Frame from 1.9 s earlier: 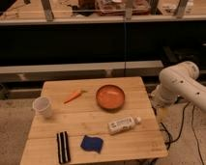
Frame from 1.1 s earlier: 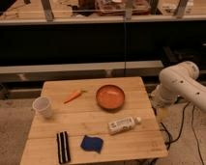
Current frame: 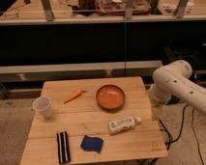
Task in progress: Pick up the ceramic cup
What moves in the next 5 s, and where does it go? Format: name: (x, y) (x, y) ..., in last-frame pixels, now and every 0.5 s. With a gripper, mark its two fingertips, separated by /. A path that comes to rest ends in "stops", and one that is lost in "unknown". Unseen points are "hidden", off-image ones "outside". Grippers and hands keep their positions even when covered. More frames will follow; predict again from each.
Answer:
robot's right gripper: (154, 117)/(147, 94) (146, 114)/(138, 91) (134, 111)/(124, 89) (122, 107)/(110, 87) (111, 103)/(97, 84) (100, 100)/(85, 83) (92, 98)/(75, 82) (87, 97)/(69, 82) (81, 97)/(62, 83) (75, 97)/(55, 85) (71, 99)/(51, 88)

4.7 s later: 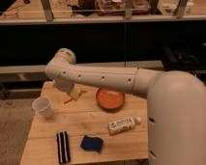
robot's right gripper: (75, 98)/(55, 86) (71, 100)/(51, 89) (68, 101)/(47, 91) (65, 103)/(43, 94) (64, 104)/(43, 95) (63, 106)/(43, 97) (63, 107)/(43, 98) (64, 108)/(43, 100) (64, 108)/(44, 100) (64, 109)/(44, 101) (62, 108)/(46, 102)

